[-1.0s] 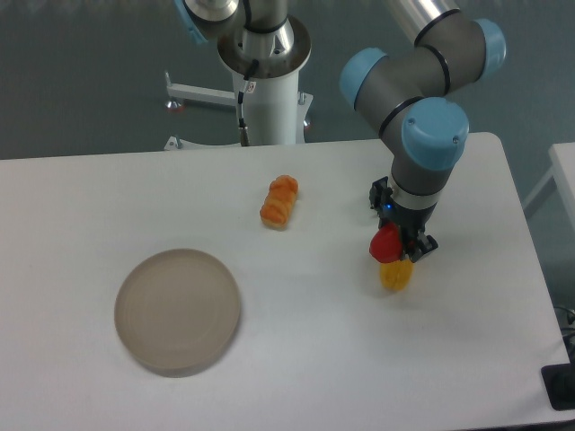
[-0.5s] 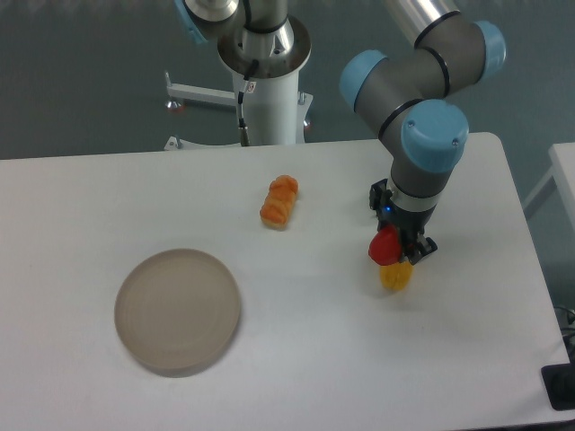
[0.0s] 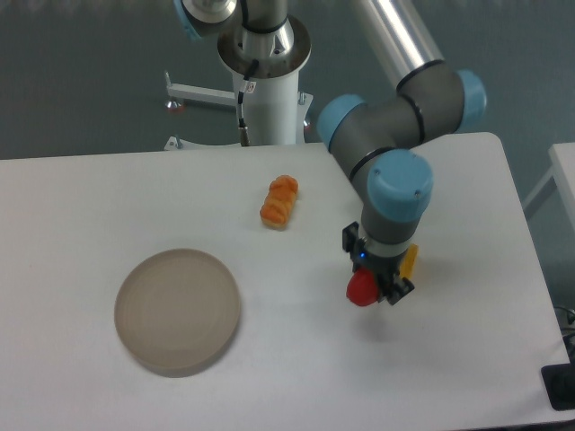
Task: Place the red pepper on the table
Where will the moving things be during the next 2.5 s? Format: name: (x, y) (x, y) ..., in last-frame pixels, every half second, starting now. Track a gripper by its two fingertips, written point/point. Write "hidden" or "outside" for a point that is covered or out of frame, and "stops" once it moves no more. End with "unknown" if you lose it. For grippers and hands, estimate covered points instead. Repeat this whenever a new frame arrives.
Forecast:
red pepper: (365, 284) (331, 313) (308, 326) (306, 333) (309, 337) (309, 337)
gripper: (374, 283)/(370, 277) (332, 319)/(327, 314) (312, 330)/(307, 325) (324, 345)/(288, 312) (353, 333)/(312, 301) (392, 286)/(360, 246)

